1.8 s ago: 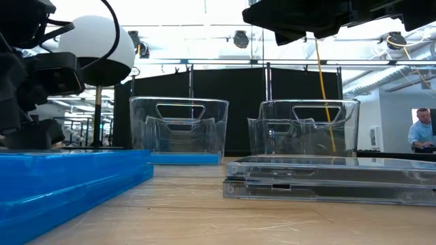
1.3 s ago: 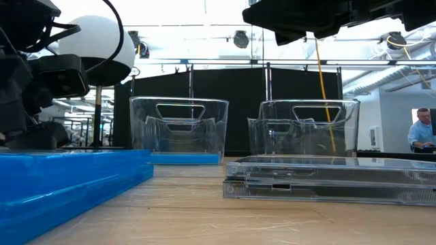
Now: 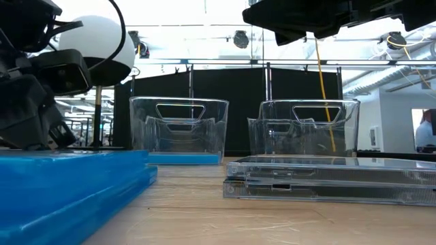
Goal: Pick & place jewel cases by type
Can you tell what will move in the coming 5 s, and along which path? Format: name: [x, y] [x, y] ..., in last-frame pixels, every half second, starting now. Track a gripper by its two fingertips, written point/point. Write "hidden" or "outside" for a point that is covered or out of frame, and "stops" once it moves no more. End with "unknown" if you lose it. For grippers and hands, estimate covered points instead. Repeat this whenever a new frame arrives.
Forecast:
blue plastic disc case: [58, 176] [53, 177] [53, 177] [53, 177] [53, 177] [51, 174] [47, 171] [44, 167] stops
blue plastic disc case: [67, 206] [59, 211] [59, 211] [59, 211] [59, 211] [56, 207] [52, 201] [49, 196] stops
left gripper: [37, 153]/[49, 151] [35, 142]/[48, 139] [40, 127]/[51, 124] [42, 127]/[54, 124] [42, 127]/[54, 124] [37, 127]/[49, 124] [30, 128]/[43, 125] [24, 129]/[37, 126] [6, 129]/[18, 131] [2, 129]/[7, 155] [4, 128]/[7, 162]
right gripper: [243, 14]/[247, 20] [244, 14]/[247, 20] [247, 7]/[252, 14] [136, 45]/[146, 48] [26, 84]/[41, 90] [2, 112]/[15, 116] [1, 138]/[7, 138] [0, 163]/[0, 160] [1, 172]/[5, 170] [5, 166]/[13, 167] [14, 163]/[24, 165]

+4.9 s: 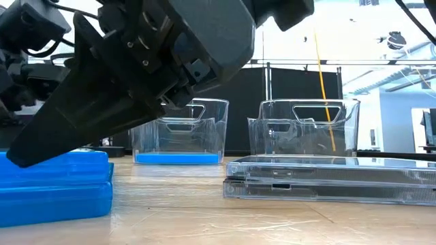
blue plastic disc case: [44, 167] [45, 167] [46, 167] [46, 165] [53, 129] [84, 95] [114, 46] [148, 40] [169, 58] [173, 79] [184, 85]
blue plastic disc case: [49, 196] [50, 195] [50, 193] [50, 199] [53, 196] [77, 184] [83, 181] stops
left gripper: [3, 126]/[7, 162] [6, 135]/[8, 162] [8, 144]/[10, 162] [15, 139]/[16, 154] [11, 114]/[17, 123] [34, 65]/[48, 74] [67, 22]/[78, 29] [115, 14]/[122, 17] [152, 29]/[157, 27] [163, 50]/[169, 47] [172, 57]/[178, 54]
right gripper: [14, 162]/[23, 165] [15, 166]/[25, 167] [16, 170]/[27, 170] [8, 174]/[20, 174] [27, 121]/[39, 124] outside outside outside outside outside outside

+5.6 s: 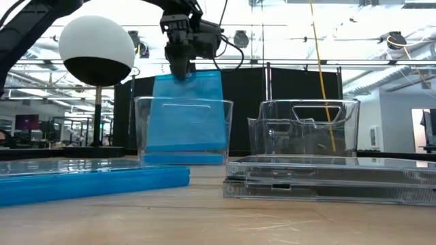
blue plastic disc case: [186, 112] [174, 122] [172, 149] stops
blue plastic disc case: [183, 159] [172, 159] stops
clear plastic bin: [183, 130] [174, 130] stops
left gripper: [180, 80]/[185, 77] [176, 95]/[185, 94] [172, 101]/[189, 99] outside outside [88, 38]/[96, 35] [129, 82]/[139, 78] [207, 106]/[215, 101] [230, 141]/[236, 137] [234, 152]/[240, 148] [240, 159]/[246, 154]
right gripper: outside outside outside outside outside outside [315, 7]/[320, 10] [328, 33]/[332, 38] [410, 52]/[414, 56] outside outside

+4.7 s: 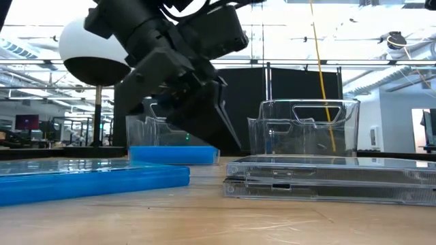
clear jewel case: [334, 169] [345, 171] [353, 171] [345, 171] [341, 171] stops
clear jewel case: [331, 189] [331, 189] [329, 188] [318, 185] [312, 184] stops
left gripper: [234, 154]/[240, 150] [243, 162]/[250, 157] [246, 165]/[253, 160] [226, 147]/[234, 142] [196, 132]/[205, 128] [175, 116]/[187, 112] [195, 102]/[207, 96] [213, 101]/[226, 93] [210, 108]/[223, 100] [189, 117]/[202, 110] [215, 117]/[227, 109]
right gripper: outside outside outside outside [398, 108]/[404, 109] [399, 114]/[396, 113] [409, 133]/[391, 128] [426, 170]/[407, 158] [419, 174]/[401, 157] stops

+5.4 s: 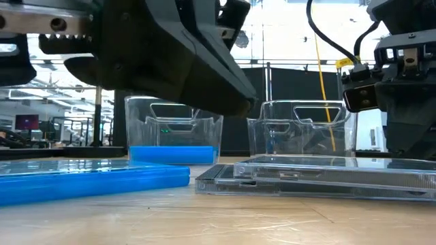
clear jewel case: [341, 171] [341, 171] [341, 171] [341, 170] [342, 170] [346, 169] [346, 169] [349, 170] [359, 162] [367, 146] [357, 105]
clear jewel case: [312, 184] [312, 184] [312, 184] [312, 184] [304, 182] [300, 180] stops
left gripper: [244, 116]/[256, 106] [281, 150]/[294, 142] [281, 171]/[292, 163] [278, 175]/[288, 167] [288, 194]/[298, 186] [294, 191]/[302, 183] [296, 189]/[304, 181] [300, 186]/[308, 178] [302, 183]/[311, 176] [291, 172]/[301, 165] [228, 121]/[238, 113]
right gripper: [417, 176]/[398, 157] [416, 176]/[395, 158] [416, 176]/[395, 158] [417, 177]/[397, 159] [423, 180]/[405, 162] [433, 182]/[417, 164] [435, 182]/[435, 163] [435, 180]/[433, 164] [435, 178]/[429, 166] [434, 171]/[425, 160] [420, 121]/[410, 115]

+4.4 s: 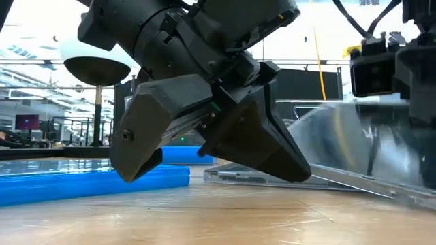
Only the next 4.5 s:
clear jewel case: [368, 151] [361, 125] [341, 26] [328, 47] [316, 68] [305, 87] [298, 100] [291, 112] [297, 120] [303, 129]
left gripper: [302, 182]/[311, 174] [249, 134]/[260, 126] [141, 68]/[151, 63] [132, 73]/[141, 68] [122, 78]/[131, 73] [114, 84]/[122, 78] [109, 91]/[118, 86] [105, 99]/[113, 93] [104, 100]/[112, 95] [104, 102]/[111, 97]
right gripper: [435, 178]/[426, 167] [429, 140]/[419, 133] [383, 49]/[375, 42] [358, 60]/[351, 54] [333, 71]/[328, 66] [312, 82]/[308, 78] [306, 91]/[302, 87] [300, 99]/[296, 97] [301, 107]/[295, 105] [302, 115]/[294, 114]

